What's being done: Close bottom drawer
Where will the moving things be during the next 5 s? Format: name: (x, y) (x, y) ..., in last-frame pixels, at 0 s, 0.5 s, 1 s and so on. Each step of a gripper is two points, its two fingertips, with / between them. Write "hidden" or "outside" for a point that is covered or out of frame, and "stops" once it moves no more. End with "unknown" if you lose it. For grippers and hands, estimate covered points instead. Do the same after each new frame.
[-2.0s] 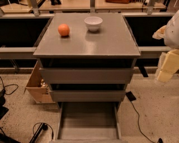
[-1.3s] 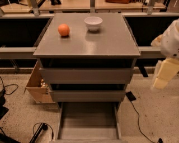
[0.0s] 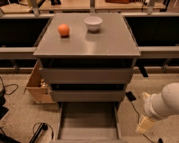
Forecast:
robot gripper: (143, 94)/(139, 132) (142, 97)/(138, 134) (141, 105)/(137, 140) (138, 119)/(134, 142) (134, 126)/(131, 142) (130, 131)/(128, 142) (126, 135)/(125, 140) (123, 138)/(122, 142) (119, 141)/(118, 142) (117, 142)/(116, 142) (115, 142)/(115, 142)

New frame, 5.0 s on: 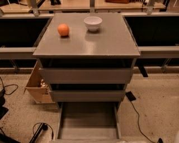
gray drawer: (88, 122) (88, 120) (88, 116) (88, 112) (88, 107) (88, 107) (88, 107) (88, 105) (88, 104) stops
robot gripper: (115, 142)/(115, 142) (110, 142)/(109, 142) (108, 138)/(107, 139) (107, 132)/(107, 134) (107, 127)/(107, 128) (105, 126)/(105, 128) (100, 125)/(100, 127) (100, 124)/(100, 125) (100, 121)/(100, 123) (100, 120)/(100, 121) (101, 119)/(101, 120)

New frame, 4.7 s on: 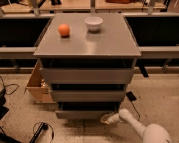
gray drawer: (88, 103) (88, 103) (88, 103) (88, 102) (88, 102) (88, 100) stops
robot gripper: (101, 120)/(101, 121) (101, 119)/(101, 120) (101, 118)/(101, 119) (101, 116)/(100, 122) (101, 115)/(100, 124) (103, 110)/(102, 130) (102, 112)/(101, 127) (104, 113)/(104, 121) (110, 110)/(109, 114) (113, 105)/(113, 108) (117, 100)/(117, 103)

